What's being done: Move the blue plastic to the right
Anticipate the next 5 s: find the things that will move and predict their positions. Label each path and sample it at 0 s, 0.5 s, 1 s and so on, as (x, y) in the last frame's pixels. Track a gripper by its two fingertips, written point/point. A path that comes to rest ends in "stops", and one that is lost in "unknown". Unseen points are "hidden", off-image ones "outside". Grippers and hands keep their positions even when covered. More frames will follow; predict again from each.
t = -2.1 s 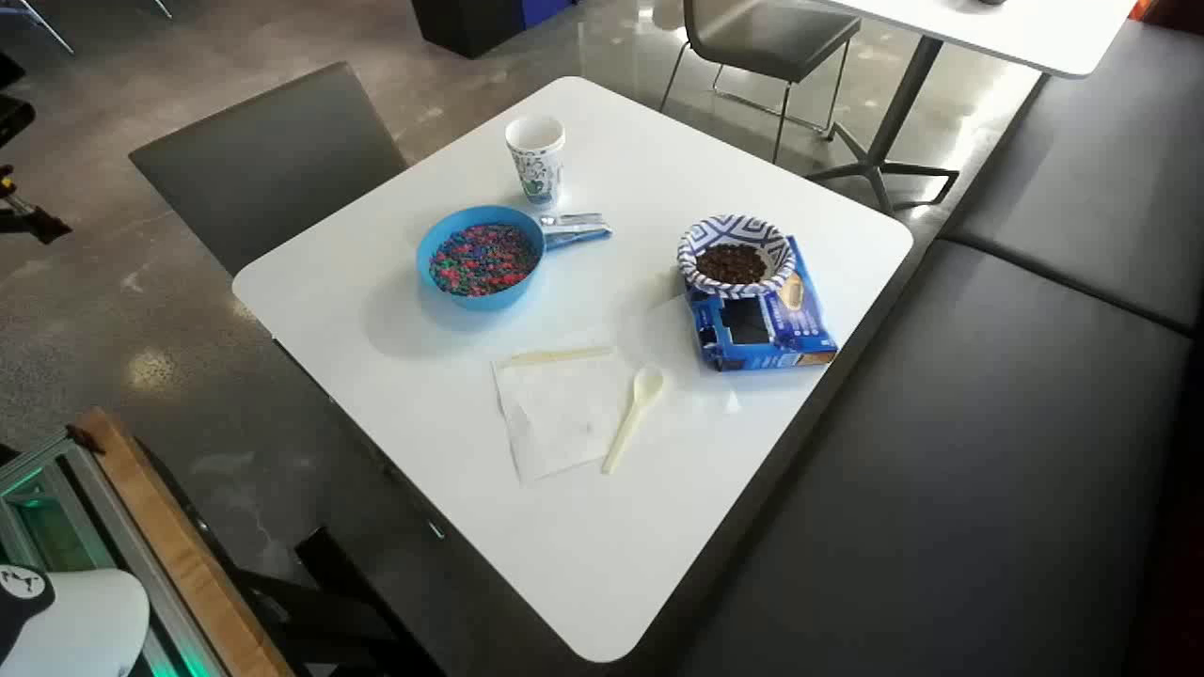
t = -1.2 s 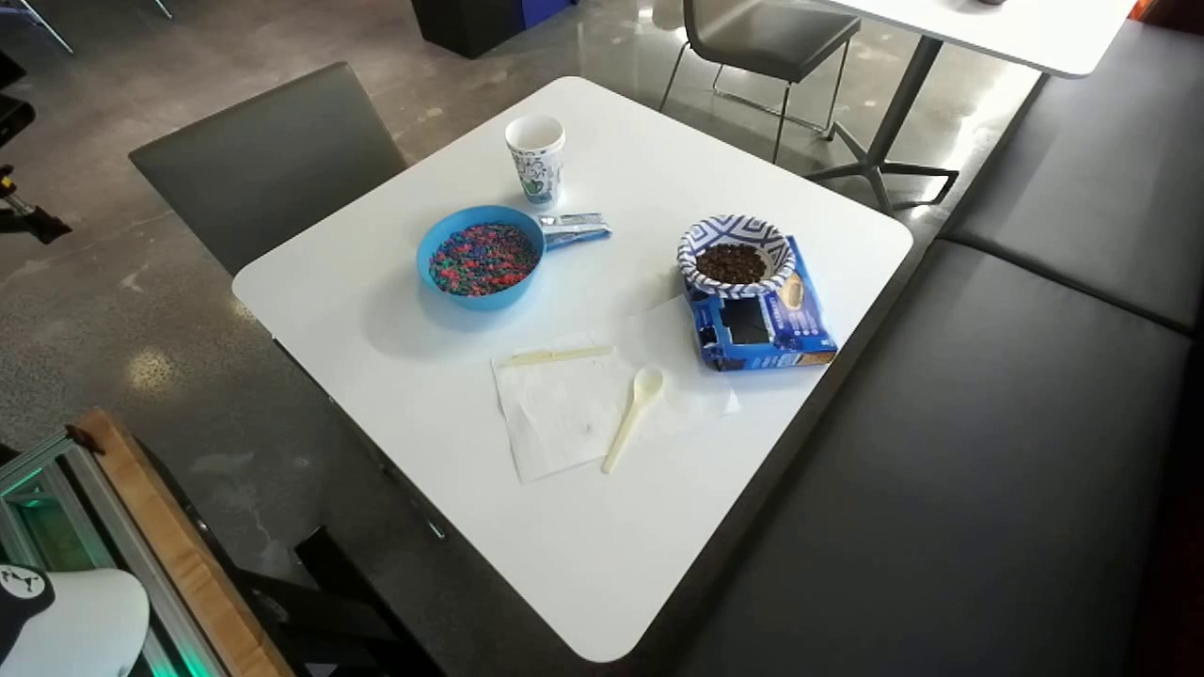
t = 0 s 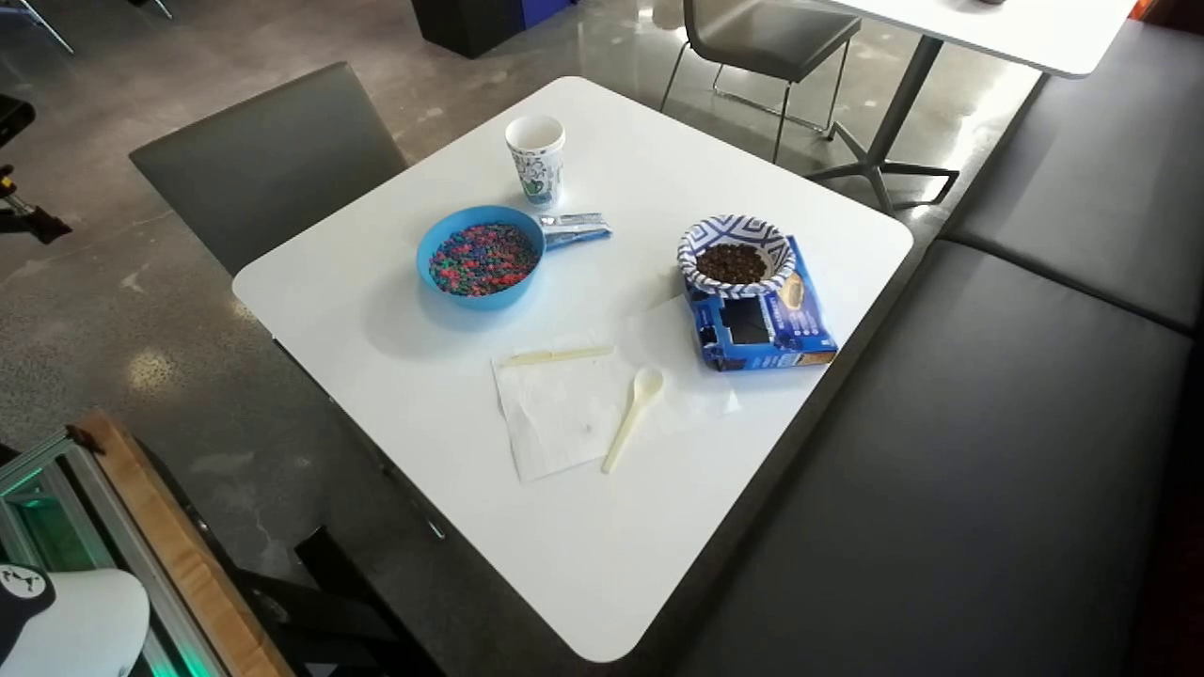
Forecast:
gripper: outside outside outside (520, 11)/outside (611, 76)/(558, 27) (614, 152)/(574, 107) (618, 185)/(581, 143) (619, 183)/(582, 141) (607, 192)/(574, 152) (599, 216)/(570, 177) (604, 238)/(577, 199)

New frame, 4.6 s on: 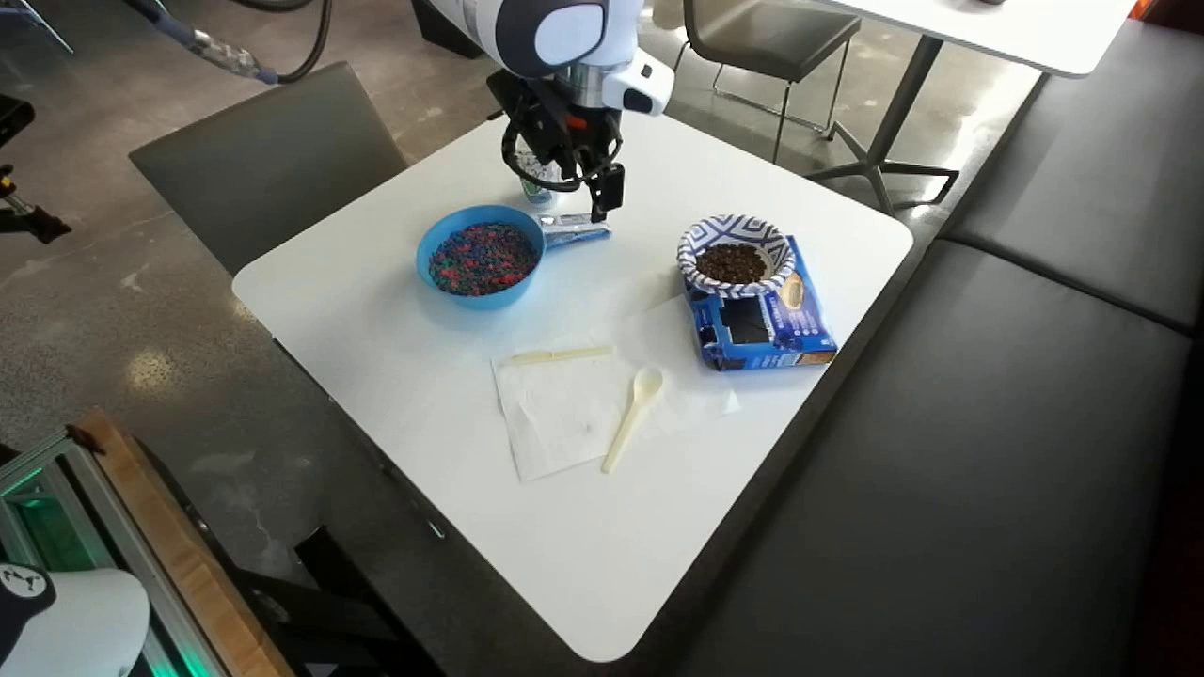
blue and silver plastic wrapper: (572, 229) (572, 229) (571, 227) (570, 224) (574, 217) (579, 209) (581, 214) (588, 237) (615, 312) (667, 381) (686, 415)
gripper: (599, 221)/(570, 182) (603, 241)/(578, 201) (590, 245)/(571, 213) (579, 239)/(573, 230) (585, 223)/(585, 223) (586, 214)/(586, 213) (584, 233)/(584, 232) (592, 249)/(592, 248) (623, 329)/(623, 329) (686, 400)/(686, 400) (711, 431)/(710, 431)

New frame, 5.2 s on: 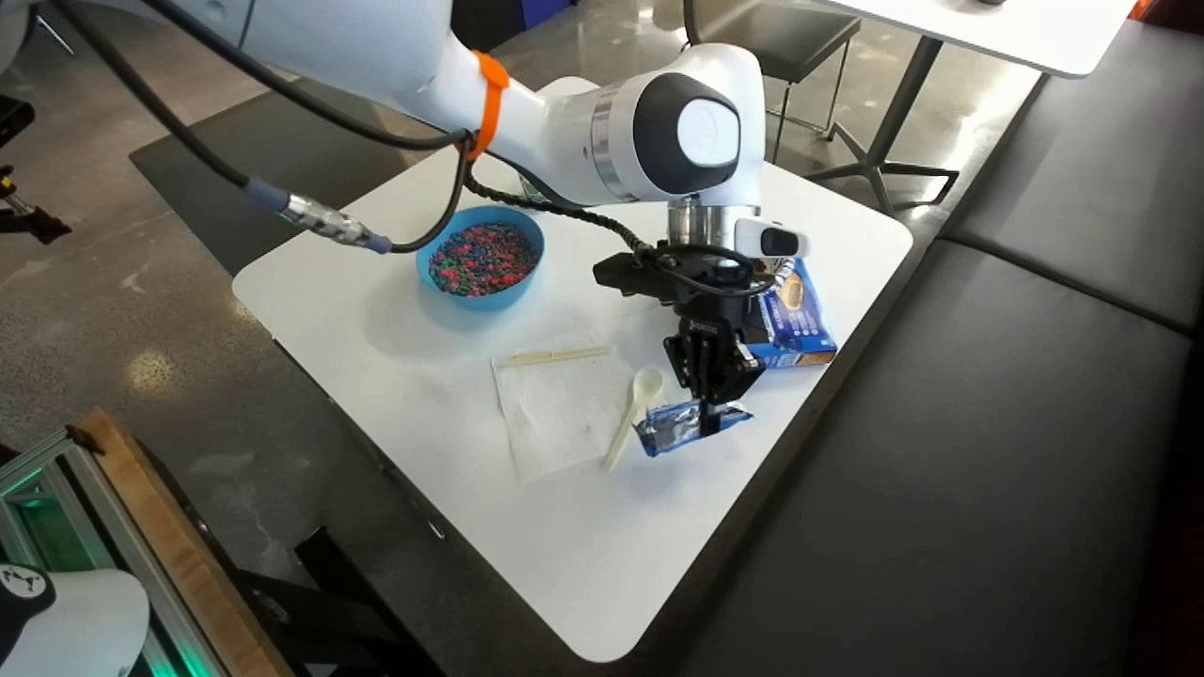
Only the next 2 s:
gripper: (712, 433)/(711, 433) (716, 437)/(714, 436) (724, 413)/(680, 400) (673, 361)/(604, 340) (603, 316)/(553, 274)

